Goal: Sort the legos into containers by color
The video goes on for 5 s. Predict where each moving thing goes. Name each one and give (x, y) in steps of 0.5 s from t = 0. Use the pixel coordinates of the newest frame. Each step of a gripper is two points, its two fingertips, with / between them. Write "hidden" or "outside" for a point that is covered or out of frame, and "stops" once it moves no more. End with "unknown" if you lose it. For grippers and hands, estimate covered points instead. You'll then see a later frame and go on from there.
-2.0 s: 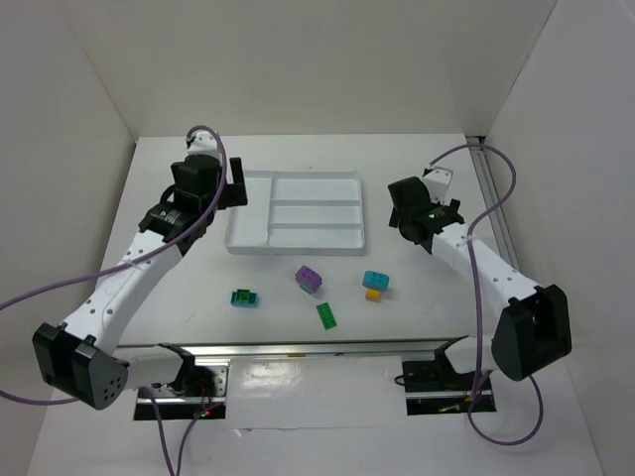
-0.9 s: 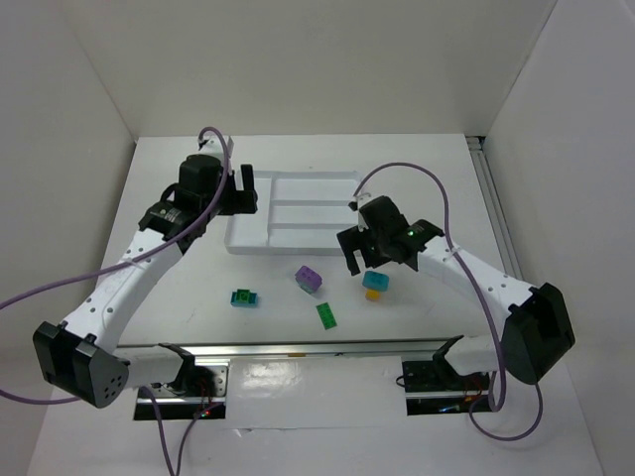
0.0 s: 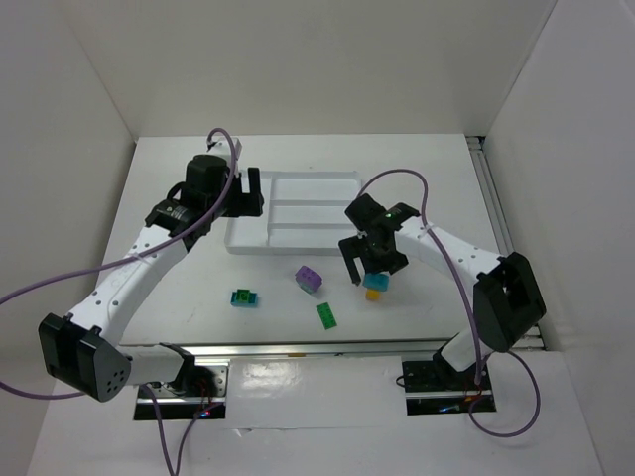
teal rounded lego brick: (375, 281) (376, 281) (374, 277) (373, 276) (375, 277) (366, 248) (354, 198) (350, 200) (350, 202) (348, 206) (347, 207)
yellow lego brick: (373, 295) (367, 291) (364, 285) (363, 284) (364, 284) (353, 251) (335, 201) (329, 202) (330, 205) (328, 210) (327, 209)
robot's left gripper: (228, 198)/(261, 199) (230, 198)/(263, 200) (232, 197)/(265, 199) (233, 197)/(265, 199) (233, 197)/(266, 200) (252, 196)/(281, 203) (277, 182)/(300, 202) (296, 200)/(309, 233) (325, 205)/(333, 242) (324, 189)/(336, 225) (331, 199)/(337, 218)
robot's right gripper: (358, 283)/(389, 273) (367, 284)/(386, 277) (364, 280)/(389, 272) (364, 273)/(379, 269) (366, 278)/(381, 273) (357, 238)/(370, 236) (348, 200)/(355, 201) (348, 199)/(348, 202) (347, 202)/(348, 204) (344, 207)/(344, 208) (344, 206)/(344, 208)

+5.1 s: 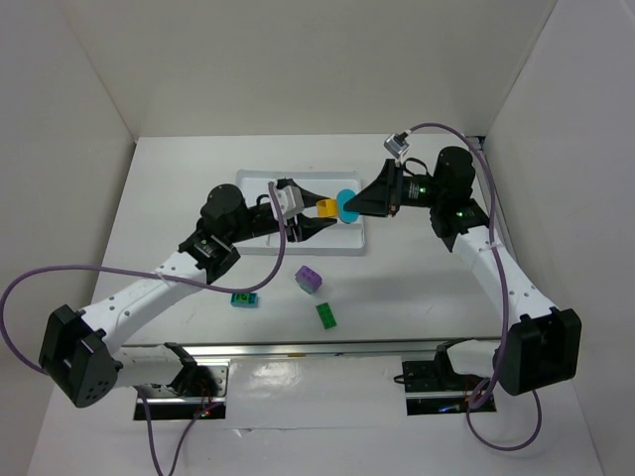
teal rounded lego brick: (347, 206) (355, 195) (340, 174) (339, 185) (335, 182) stops
yellow lego brick: (326, 208) (312, 184) (276, 159) (249, 204) (250, 221) stops
purple rectangular lego brick: (309, 277) (309, 277) (309, 277) (309, 277) (309, 277) (309, 277) (309, 277) (309, 277) (308, 277) (327, 241) (355, 192)
purple rounded lego brick with blue print: (309, 282) (309, 282) (309, 282) (309, 282) (309, 282) (309, 282) (309, 282) (309, 282) (308, 282) (324, 247) (347, 197)
small green square lego brick: (308, 288) (308, 288) (308, 288) (308, 288) (308, 288) hidden hidden hidden hidden (320, 251) (337, 200)
robot's left gripper: (331, 200)/(336, 217) (315, 190)/(323, 203) (262, 168)/(275, 169) (242, 201)/(254, 201) (238, 214)/(258, 213) (237, 198)/(265, 197) (218, 186)/(248, 181) (221, 187)/(250, 183) (222, 188)/(251, 184) (234, 189)/(262, 187) (272, 193)/(287, 194)
robot's right gripper: (344, 206)/(345, 209) (357, 200)/(359, 202) (337, 172)/(348, 174) (332, 186)/(343, 187) (330, 181)/(358, 183) (330, 223)/(359, 216) (301, 286)/(324, 266) (302, 286)/(322, 269) (302, 283)/(316, 270) (306, 264)/(316, 257) (354, 188)/(362, 187)

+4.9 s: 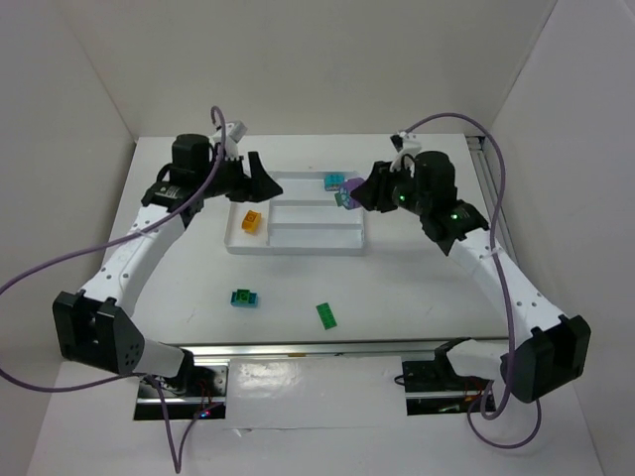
purple rectangular lego brick: (356, 190) (352, 195) (346, 199) (336, 206) (336, 201) (344, 191) (336, 211) stops
purple rounded lego brick with blue print: (349, 195) (340, 200) (334, 204) (325, 214) (322, 215) (291, 199) (261, 196) (257, 195) (268, 190) (281, 189) (282, 190)
small green square lego brick: (340, 198) (328, 205) (322, 211) (311, 219) (308, 220) (279, 205) (250, 203) (247, 203) (257, 197) (268, 195) (269, 196)
robot's left gripper: (262, 188)/(282, 189) (304, 199)/(307, 200) (320, 198)/(321, 205) (328, 202)/(327, 205) (326, 202)/(326, 206) (276, 185)/(282, 184) (247, 185)/(256, 183) (247, 188)/(256, 186) (262, 181)/(269, 179) (280, 179)/(282, 178) (282, 180)/(284, 179)
robot's right gripper: (352, 193)/(362, 191) (349, 195)/(354, 194) (344, 199)/(347, 197) (330, 208)/(334, 206) (332, 203)/(336, 201) (330, 188)/(340, 187) (330, 215)/(341, 213) (321, 213)/(346, 207) (305, 187)/(328, 182) (301, 198)/(312, 191) (288, 199)/(293, 195)

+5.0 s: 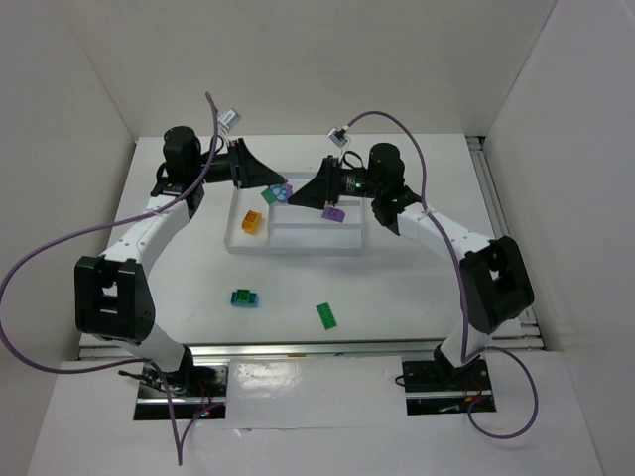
purple rounded lego brick with blue print: (282, 190) (282, 192) (283, 193) (282, 194) (296, 187) (294, 190) (290, 194) (288, 194) (288, 192) (288, 191) (295, 190)
small green square lego brick: (269, 196) (270, 198) (271, 200) (271, 201) (284, 194) (284, 197) (281, 203) (278, 203) (277, 200) stops
robot's left gripper: (282, 180)/(283, 179) (284, 182)/(285, 182) (284, 182)/(285, 182) (280, 173)/(287, 172) (267, 197)/(275, 194) (274, 195)/(276, 193) (282, 195)/(283, 193) (281, 194)/(282, 193) (282, 195)/(282, 194) stops

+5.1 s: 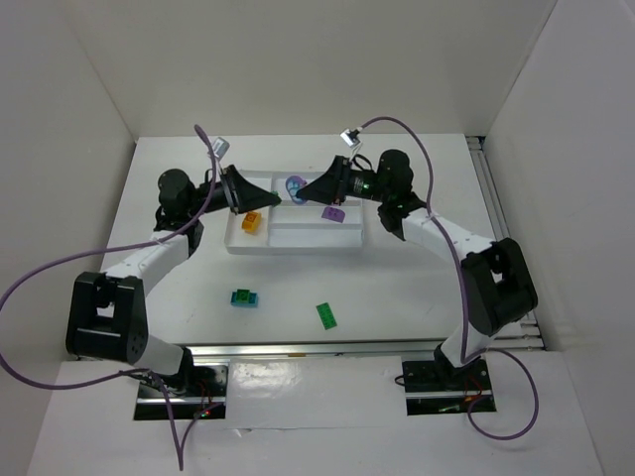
purple rounded lego brick with blue print: (297, 189) (305, 193) (313, 205) (313, 211) stops
small green square lego brick: (273, 198) hidden hidden hidden hidden (296, 231) (302, 239) stops
robot's left gripper: (278, 198)/(279, 198) (265, 193)/(269, 191) (257, 208)/(267, 206) (276, 220)/(286, 219) (285, 222)/(296, 222) (291, 229)/(301, 230) (285, 229)/(310, 232) (242, 252)/(269, 250) (228, 292)/(252, 287) (234, 292)/(256, 289) (238, 296)/(250, 294)
robot's right gripper: (297, 192)/(300, 191) (312, 176)/(320, 176) (310, 209)/(321, 208) (306, 213)/(322, 211) (318, 192)/(340, 191) (373, 187)/(398, 190) (377, 194)/(401, 198) (361, 218)/(385, 219) (338, 250)/(363, 247) stops

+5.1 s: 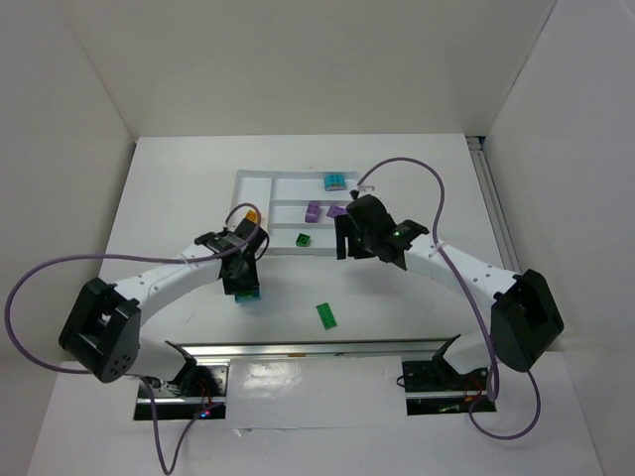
green square lego brick: (245, 291) (294, 235) (306, 220) (307, 213) (308, 210) (305, 204) (305, 201) (301, 199) (290, 191) (281, 178) hidden
teal rectangular lego brick: (247, 295) (302, 236) (315, 221) (316, 215) (316, 212) (314, 206) (314, 203) (321, 197) (327, 179) (319, 150) hidden
robot's left gripper: (240, 292)/(252, 290) (289, 229)/(298, 229) (302, 215)/(307, 216) (306, 208)/(309, 212) (308, 206)/(312, 217) (304, 195)/(308, 208) (305, 194)/(309, 208) (304, 196)/(308, 210) (290, 181)/(297, 192) (250, 200)/(261, 201) (235, 217)/(247, 216)
robot's right gripper: (338, 250)/(363, 248) (332, 222)/(350, 220) (325, 220)/(339, 215) (333, 209)/(338, 211) (331, 207)/(330, 215) (325, 199)/(323, 207) (315, 208)/(312, 211) (318, 208)/(315, 212) (317, 171)/(321, 174) (322, 187)/(333, 187) (312, 186)/(322, 185)

